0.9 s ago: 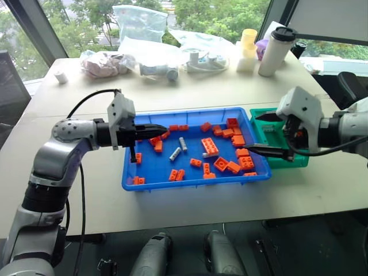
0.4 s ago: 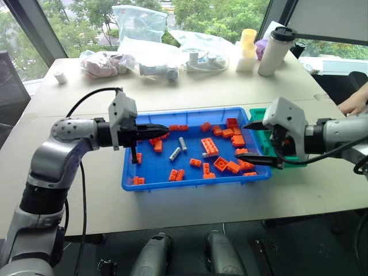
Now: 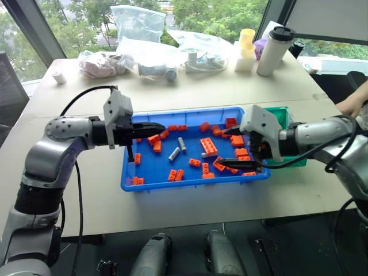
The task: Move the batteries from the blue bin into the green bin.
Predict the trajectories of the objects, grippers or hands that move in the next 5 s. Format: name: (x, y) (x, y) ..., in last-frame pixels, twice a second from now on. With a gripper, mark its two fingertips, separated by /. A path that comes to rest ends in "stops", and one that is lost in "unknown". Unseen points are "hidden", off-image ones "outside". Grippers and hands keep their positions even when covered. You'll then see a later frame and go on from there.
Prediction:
gray battery: (175, 154) (175, 154) (175, 154) (169, 148) (243, 129) (273, 141) hidden (272, 148) hidden (272, 148) hidden
gray battery: (182, 144) (182, 144) hidden hidden (182, 144) (182, 144) (182, 144) (182, 144) (196, 129) (273, 99) hidden
left gripper: (164, 127)/(164, 129) (160, 122)/(160, 124) (158, 122)/(158, 124) (159, 125)/(159, 126) (165, 125)/(165, 126) (170, 124)/(170, 126) (167, 125)/(167, 126) (164, 125)/(164, 127) (164, 124)/(164, 126) (167, 125)/(167, 127) (169, 125)/(169, 127)
right gripper: (216, 162)/(224, 132) (179, 168)/(180, 140) (174, 162)/(175, 144) (169, 150)/(170, 145) (242, 131)/(245, 126) (263, 122)/(279, 105) (192, 136)/(206, 117) (174, 148)/(184, 135) (193, 131)/(198, 127) (255, 109)/(262, 102) (217, 129)/(231, 113)

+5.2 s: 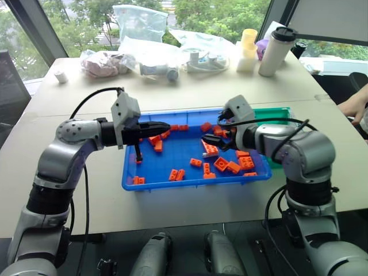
gray battery: (209, 155) (209, 155) hidden hidden hidden (214, 153) (213, 150) (214, 150) (212, 150) (254, 119) (279, 129)
large orange eight-stud brick: (209, 146) (207, 145) (196, 146) (161, 156) (160, 160) (160, 164) stops
right gripper: (202, 137)/(219, 118) (200, 150)/(210, 136) (194, 151)/(201, 139) (166, 163)/(175, 143) (184, 160)/(191, 146) (203, 157)/(207, 148) (210, 152)/(215, 144) (208, 150)/(218, 134) (207, 153)/(214, 141) (251, 121)/(255, 116) (275, 123)/(286, 110)

